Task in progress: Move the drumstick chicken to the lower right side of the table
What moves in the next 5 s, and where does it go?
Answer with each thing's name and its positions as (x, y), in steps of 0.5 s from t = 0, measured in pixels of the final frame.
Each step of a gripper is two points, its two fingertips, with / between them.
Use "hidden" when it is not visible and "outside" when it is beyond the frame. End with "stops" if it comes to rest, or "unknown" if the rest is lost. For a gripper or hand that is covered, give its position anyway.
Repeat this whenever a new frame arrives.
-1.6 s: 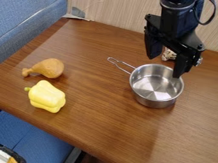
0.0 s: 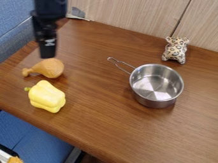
toy chicken drumstick: (47, 69) (47, 69) (50, 67) (56, 64) (63, 63) (66, 53) (81, 31) (105, 44) (134, 82) (156, 114) (149, 122)
black robot gripper: (46, 42)/(48, 57) (33, 54)/(35, 67) (35, 64)/(38, 74) (44, 68)/(47, 74) (47, 69)/(49, 75) (50, 61)/(53, 66) (63, 41)/(67, 47) (85, 54)/(88, 60) (111, 88)/(112, 94) (132, 117)/(131, 123) (127, 124)/(126, 129)

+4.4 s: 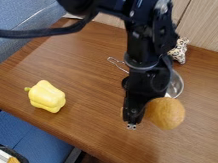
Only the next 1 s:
toy chicken drumstick: (158, 113) (150, 120) (147, 126)
black robot gripper: (133, 115)/(132, 121) (128, 122)/(127, 128) (127, 127)/(125, 133)

